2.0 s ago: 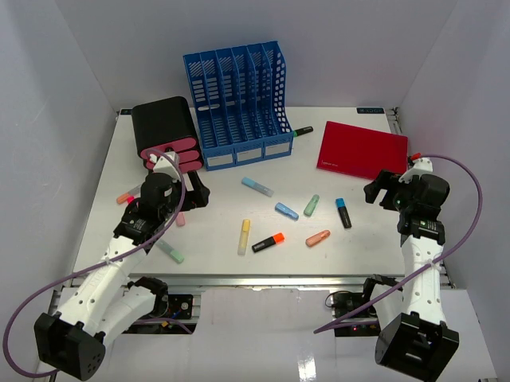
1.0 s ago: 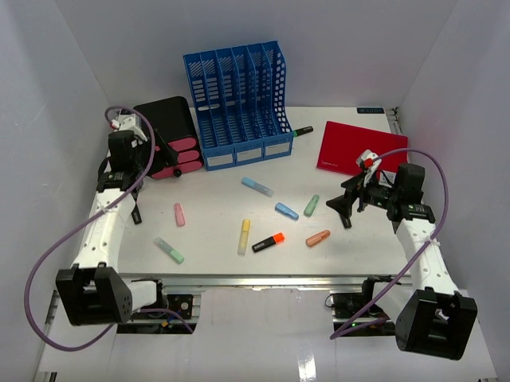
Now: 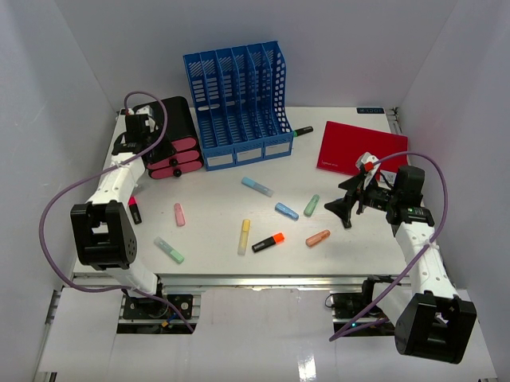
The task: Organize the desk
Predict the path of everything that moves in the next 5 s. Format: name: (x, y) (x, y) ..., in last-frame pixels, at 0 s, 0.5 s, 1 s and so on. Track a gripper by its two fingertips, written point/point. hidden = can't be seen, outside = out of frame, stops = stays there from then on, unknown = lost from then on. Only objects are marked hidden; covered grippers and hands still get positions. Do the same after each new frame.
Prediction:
top pink drawer: (169, 147) (170, 152) (172, 158) (173, 158) (172, 157) (172, 157) (172, 158) stops
long pastel blue highlighter: (257, 187) (257, 187) (257, 187) (257, 187) (257, 187) (257, 187) (257, 187) (257, 187) (257, 187) (257, 187) (243, 181)
robot's left gripper: (164, 155)/(175, 150) (169, 161)/(177, 158) (173, 185)/(181, 182) (174, 181)/(185, 177) (169, 176)/(189, 168) (172, 181)/(192, 175) (174, 191)/(194, 188) (178, 209)/(195, 201) (178, 217)/(192, 206) (174, 219)/(189, 207) (172, 219)/(187, 208)
robot's right gripper: (324, 204)/(338, 185) (324, 204)/(338, 185) (324, 204)/(337, 186) (324, 205)/(337, 186) (324, 206)/(336, 187) (314, 224)/(319, 199) (284, 256)/(271, 230) (266, 230)/(258, 206) (255, 201)/(260, 181) (254, 197)/(260, 183) (258, 190)/(260, 185)

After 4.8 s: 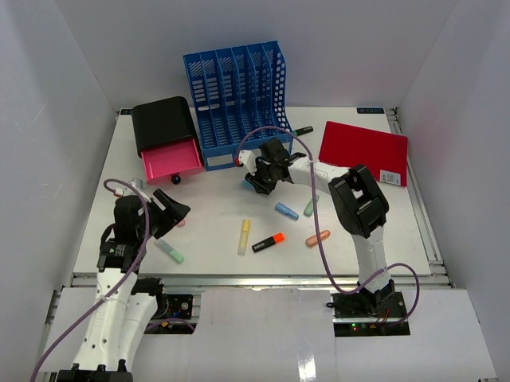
long pastel blue highlighter: (257, 187) (227, 175) (191, 151) hidden hidden hidden (177, 179) stops
robot's left gripper: (173, 219)/(188, 207) (171, 219)/(186, 207) (155, 206)/(170, 196) (151, 208)/(167, 197) (153, 209)/(169, 199) (173, 205)/(188, 200) (201, 206)/(211, 202) (195, 246)/(210, 234) (174, 261)/(189, 244) (162, 265)/(177, 246) (168, 255)/(178, 244)
robot's right gripper: (257, 191)/(260, 186) (255, 193)/(256, 187) (191, 152)/(191, 144) (176, 157)/(176, 150) (173, 156)/(174, 142) (193, 158)/(195, 138) (284, 190)/(289, 176) (296, 192)/(302, 176) (302, 192)/(307, 175) (304, 191)/(309, 175) (307, 189)/(312, 173)

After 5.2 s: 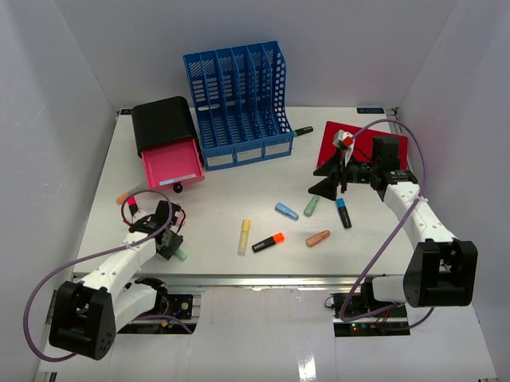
long pastel green highlighter: (172, 249) (182, 244) (178, 211) (174, 179) (172, 163) (175, 173) stops
robot's left gripper: (172, 252)/(177, 246) (183, 248)/(187, 243) (189, 182)/(193, 177) (172, 162)/(174, 156) (173, 164)/(176, 156) (171, 166)/(178, 152) (103, 173)/(107, 158) (126, 190)/(126, 175) (137, 181)/(138, 166) (138, 190)/(137, 176) (137, 196)/(136, 183)
robot's right gripper: (308, 189)/(313, 173) (309, 190)/(314, 174) (309, 190)/(314, 174) (310, 190)/(316, 174) (310, 190)/(316, 175) (311, 191)/(317, 176) (312, 193)/(317, 177) (313, 193)/(318, 177) (313, 195)/(317, 179) (316, 194)/(321, 178) (318, 193)/(323, 177)

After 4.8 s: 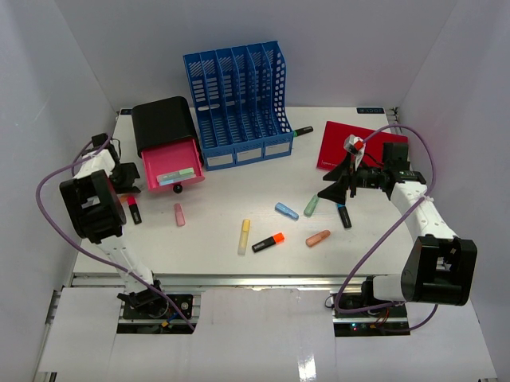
long pastel orange highlighter: (131, 193) (130, 194) (129, 194) (126, 192) (125, 181) (126, 165) (176, 156) (178, 161) (178, 166) stops
robot's left gripper: (137, 192)/(137, 178) (136, 197)/(135, 185) (136, 194)/(136, 184) (136, 192)/(136, 187) (127, 194)/(127, 188) (128, 168)/(129, 161) (181, 160)/(181, 153) (181, 162)/(181, 151) (178, 161)/(179, 146) (165, 173)/(184, 161) (143, 185)/(168, 178)
robot's right gripper: (317, 193)/(322, 178) (319, 192)/(324, 177) (319, 192)/(325, 177) (320, 192)/(325, 177) (320, 192)/(325, 177) (320, 192)/(326, 177) (320, 192)/(325, 177) (320, 192)/(325, 177) (313, 206)/(315, 186) (270, 246)/(251, 227) (250, 240)/(231, 228)

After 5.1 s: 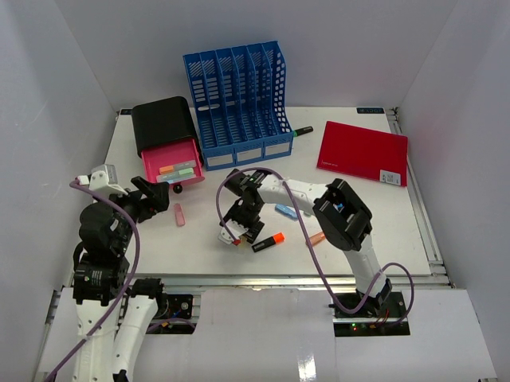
long pastel yellow highlighter: (244, 237) (242, 236) (240, 224) (205, 163) hidden (175, 161) stops
robot's left gripper: (140, 189)/(166, 182) (140, 195)/(165, 185) (141, 197)/(164, 187) (140, 199)/(161, 187) (140, 205)/(160, 192) (144, 212)/(162, 198) (156, 213)/(173, 198) (185, 224)/(190, 211) (191, 224)/(192, 217) (183, 210)/(183, 206) (182, 197)/(182, 190)
robot's right gripper: (248, 238)/(231, 228) (244, 235)/(238, 232) (243, 229)/(238, 225) (206, 161)/(205, 153) (177, 159)/(177, 152) (176, 153)/(177, 138) (176, 160)/(178, 138) (246, 182)/(245, 171) (290, 185)/(291, 180) stops

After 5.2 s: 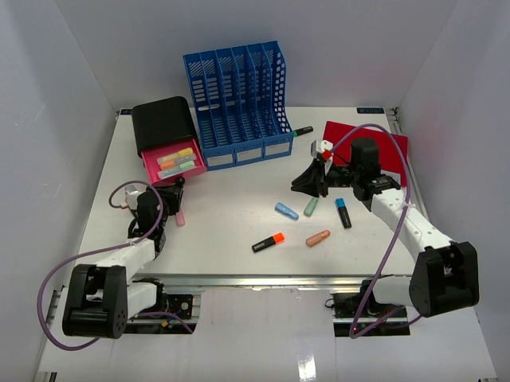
top pink drawer: (174, 162) (172, 155) (169, 149) stops
robot's left gripper: (180, 190)/(180, 183) (173, 178)/(174, 169) (161, 168)/(161, 156) (159, 161)/(159, 148) (161, 163)/(162, 151) (172, 170)/(172, 164) (174, 165)/(174, 155) (174, 165)/(175, 155) (175, 169)/(175, 162) (177, 187)/(177, 178) (176, 192)/(179, 177)

